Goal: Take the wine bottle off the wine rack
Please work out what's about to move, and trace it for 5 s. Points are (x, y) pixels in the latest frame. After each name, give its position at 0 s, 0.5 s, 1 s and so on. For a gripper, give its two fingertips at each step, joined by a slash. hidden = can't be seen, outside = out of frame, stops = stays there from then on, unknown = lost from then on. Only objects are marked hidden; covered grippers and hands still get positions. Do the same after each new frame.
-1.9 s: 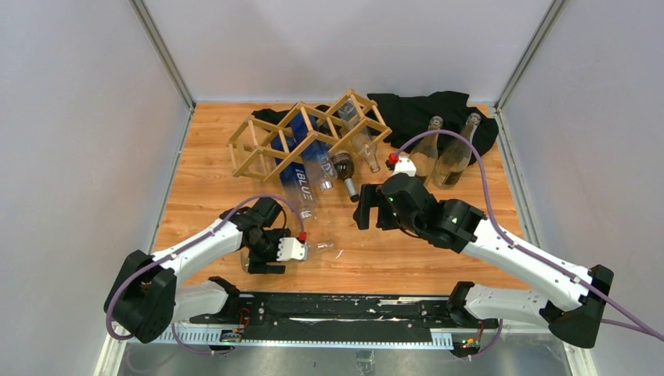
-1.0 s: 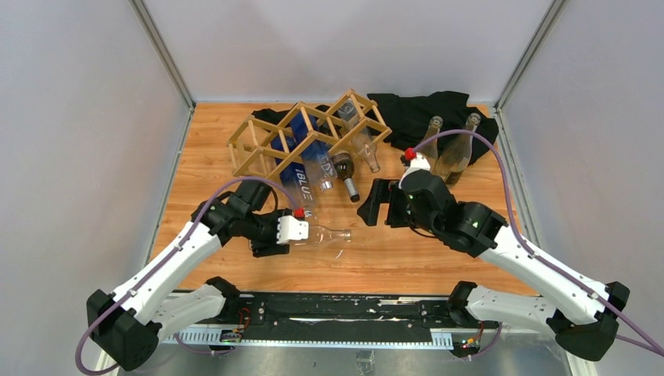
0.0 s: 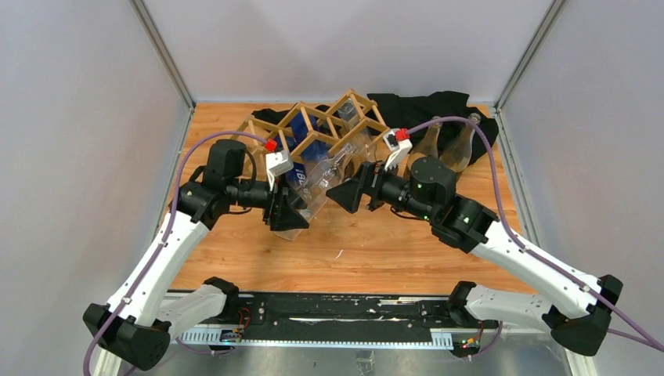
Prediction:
clear glass bottle: (316, 188) (316, 184) (317, 186) (339, 197) (380, 185) (399, 184) stops
robot's left gripper: (307, 208)/(310, 224) (312, 210)/(311, 224) (312, 213)/(310, 228) (297, 196)/(304, 224) (275, 174)/(291, 202) (267, 170)/(286, 198) (267, 171)/(286, 199) (267, 170)/(285, 199) (269, 171)/(287, 199) (268, 167)/(286, 196) (246, 158)/(268, 182)
robot's right gripper: (327, 191)/(349, 183) (299, 190)/(315, 177) (295, 191)/(304, 180) (314, 199)/(328, 187) (363, 177)/(384, 168) (389, 170)/(410, 166) (386, 172)/(407, 169) (386, 176)/(406, 174) (388, 173)/(417, 172) (389, 158)/(420, 156) (310, 166)/(340, 154)

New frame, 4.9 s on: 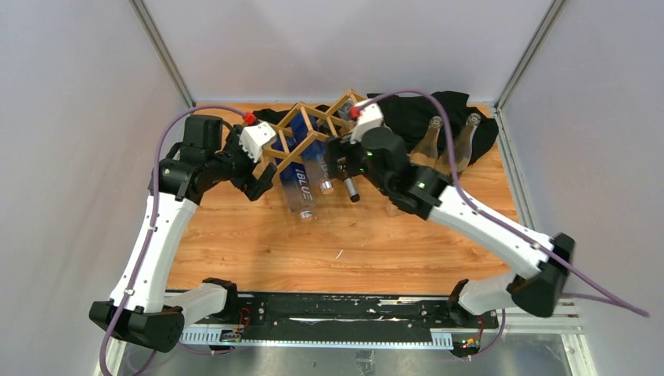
blue square bottle: (312, 152) (312, 152) (312, 152) (307, 148) (303, 157) (299, 168) (304, 181) (308, 195) (314, 202) stops
clear glass bottle: (360, 135) (360, 135) (360, 135) (360, 135) (349, 134) (338, 133) stops
blue square bottle: (295, 179) (295, 179) (295, 179) (296, 180) (288, 181) (279, 183) stops
wooden lattice wine rack: (308, 137) (308, 137) (308, 137) (307, 136) (298, 137) (288, 138) stops
dark wine bottle: (343, 168) (343, 168) (343, 168) (343, 168) (334, 168) (324, 168) stops
robot's left gripper: (252, 159)/(273, 184) (242, 163)/(262, 187) (245, 166)/(264, 191) (244, 167)/(263, 192) (243, 169)/(262, 195) (244, 171)/(261, 197) (247, 172)/(262, 200) (252, 170)/(264, 202) (277, 180)/(278, 216) (300, 189)/(291, 224) (303, 177)/(296, 211)
robot's right gripper: (325, 155)/(357, 144) (301, 172)/(329, 163) (304, 169)/(330, 165) (302, 167)/(319, 167) (285, 163)/(303, 162) (290, 187)/(309, 185) (303, 207)/(321, 204) (312, 210)/(330, 209) (323, 221)/(340, 218) (323, 214)/(341, 211) (320, 221)/(336, 217)

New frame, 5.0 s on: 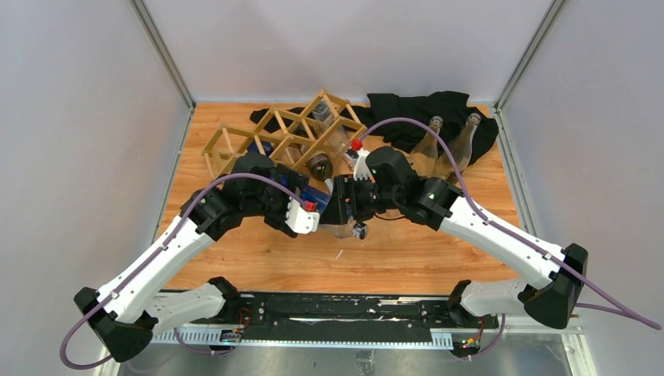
blue square bottle: (316, 199) (313, 201) (310, 203) (314, 205) (320, 212) (324, 219) (382, 212) (427, 201) (438, 186) (430, 182) (429, 183)
robot's left gripper: (303, 176)/(296, 210) (301, 190)/(297, 211) (301, 196)/(301, 220) (308, 206)/(312, 229) (319, 220)/(319, 242) (317, 223)/(315, 250) (300, 185)/(308, 220) (292, 175)/(303, 209) stops
robot's right gripper: (320, 220)/(336, 217) (315, 222)/(330, 219) (322, 212)/(339, 200) (351, 201)/(367, 181) (325, 202)/(339, 180) (318, 208)/(327, 188) (366, 208)/(386, 193) (413, 189)/(440, 182) (427, 172)/(454, 172) (421, 161)/(446, 163) (418, 156)/(446, 159)

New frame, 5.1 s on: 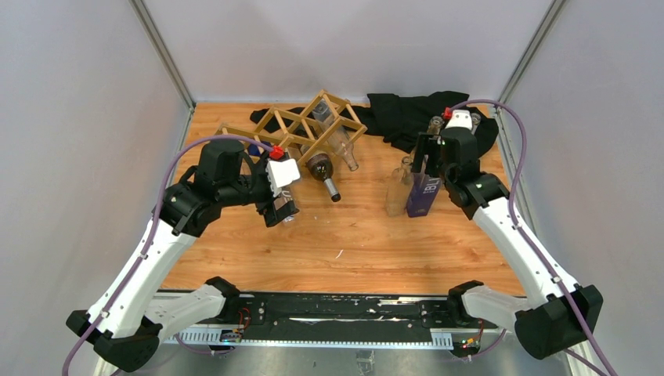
clear glass bottle: (336, 135) (336, 135) (336, 135) (336, 135) (336, 136) (332, 138) (332, 147) (340, 162) (343, 169) (339, 174) (327, 180)
robot's left gripper: (289, 174)/(300, 209) (286, 172)/(299, 207) (278, 166)/(292, 200) (277, 166)/(290, 200) (278, 167)/(290, 202) (277, 167)/(290, 202) (277, 168)/(289, 202) (277, 171)/(286, 206) (277, 172)/(284, 207) (279, 176)/(283, 212) (298, 178)/(297, 212)
robot's right gripper: (418, 156)/(447, 158) (427, 128)/(461, 132) (349, 123)/(381, 118) (329, 149)/(358, 143) (327, 158)/(353, 152) (336, 159)/(344, 157) (338, 173)/(347, 171) (345, 190)/(354, 189) (351, 197)/(360, 197) (351, 201)/(359, 202) (343, 205)/(351, 206)

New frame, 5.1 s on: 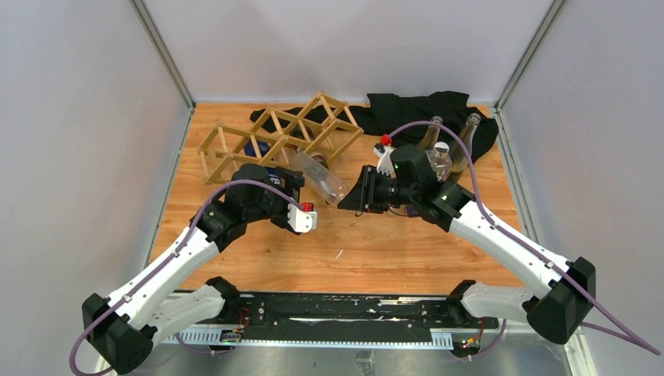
clear glass bottle: (324, 182) (312, 186) (307, 188) (306, 189) (312, 189) (320, 191) (327, 189) (340, 178) (355, 164) (366, 154) (367, 153)
robot's left gripper: (302, 174)/(301, 207) (302, 163)/(301, 193) (301, 167)/(299, 186) (298, 164)/(298, 183) (303, 178)/(308, 201) (315, 198)/(319, 220) (317, 203)/(322, 222) (303, 177)/(315, 204) (268, 157)/(288, 178) (257, 156)/(279, 175) (254, 159)/(277, 179)
robot's right gripper: (339, 206)/(346, 207) (328, 209)/(335, 211) (323, 213)/(329, 215) (317, 205)/(334, 204) (337, 190)/(354, 174) (325, 180)/(336, 165) (323, 166)/(329, 160) (332, 157)/(341, 152) (353, 136)/(363, 132) (360, 127)/(370, 125) (360, 129)/(372, 127)

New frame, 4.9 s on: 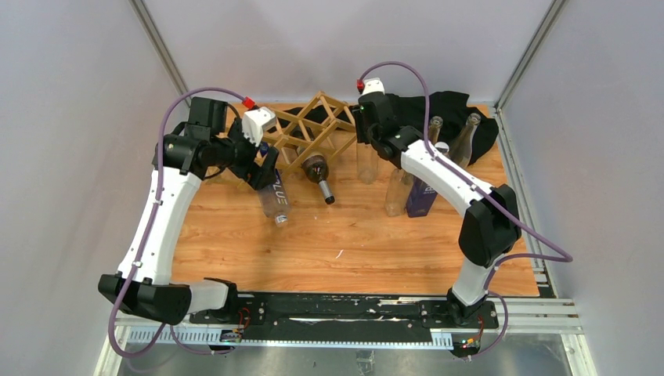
blue square bottle: (270, 185) (270, 185) (270, 185) (270, 185) (270, 185) (270, 185) (271, 191) (280, 204) (283, 227) (282, 234) (278, 234)
wooden lattice wine rack: (280, 140) (280, 140) (280, 140) (280, 140) (280, 140) (280, 140) (280, 141) (276, 145) (271, 151) stops
robot's left gripper: (254, 159)/(277, 179) (253, 158)/(275, 178) (234, 144)/(260, 163) (228, 139)/(256, 157) (227, 141)/(254, 161) (227, 142)/(254, 163) (236, 162)/(257, 187) (247, 185)/(255, 220) (262, 202)/(258, 236) (272, 219)/(265, 253) (271, 216)/(268, 245)
robot's right gripper: (362, 128)/(371, 126) (353, 126)/(379, 123) (325, 126)/(358, 118) (276, 211)/(303, 201) (261, 198)/(288, 196) (261, 192)/(282, 193) (264, 197)/(282, 198) (277, 214)/(294, 215) (286, 233)/(303, 233) (286, 239)/(303, 237) (276, 237)/(292, 235)

